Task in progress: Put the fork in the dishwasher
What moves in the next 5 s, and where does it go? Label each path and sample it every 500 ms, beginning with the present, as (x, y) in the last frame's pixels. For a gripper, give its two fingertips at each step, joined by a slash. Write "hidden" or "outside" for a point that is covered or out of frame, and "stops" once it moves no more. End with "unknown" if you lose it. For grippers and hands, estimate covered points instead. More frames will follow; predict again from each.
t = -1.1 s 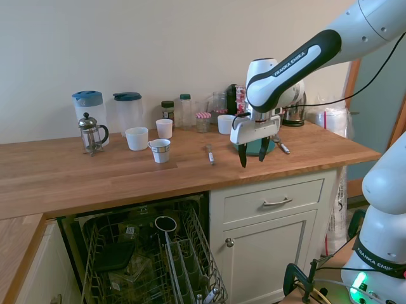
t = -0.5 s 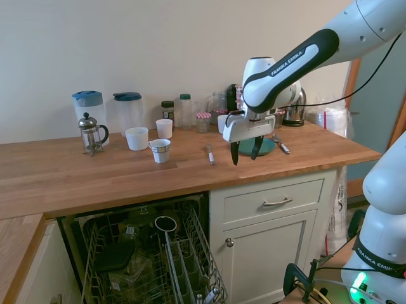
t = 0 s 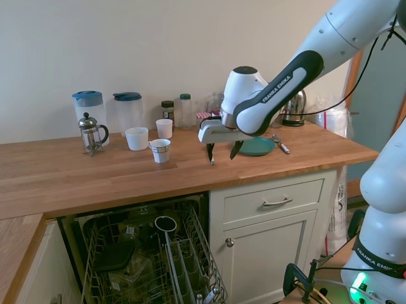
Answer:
white-handled fork: (210, 154) (210, 154) (210, 154) (210, 154) (210, 154) (211, 154) (212, 149) (213, 143) (212, 153) (210, 179) (207, 208)
robot gripper: (211, 161)/(231, 159) (205, 159)/(225, 158) (202, 160)/(219, 160) (205, 160)/(218, 160) (208, 160)/(216, 160) (210, 160)/(214, 160) (212, 151)/(216, 151) (214, 139)/(218, 139) (214, 148)/(218, 146) (212, 173)/(215, 171) (207, 204)/(211, 201)

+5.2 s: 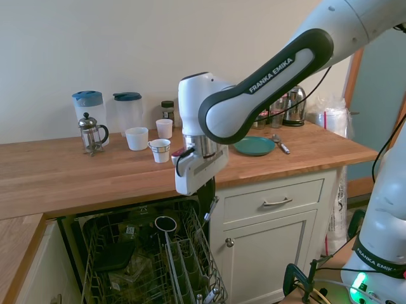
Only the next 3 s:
white-handled fork: (206, 220) (200, 233) (195, 246) (194, 255) (194, 256) (193, 262) (193, 268)
robot gripper: (206, 216)/(209, 213) (199, 228)/(202, 225) (193, 241)/(196, 238) (192, 249)/(195, 246) (190, 251)/(194, 247) (186, 251)/(194, 243) (182, 251)/(195, 238)

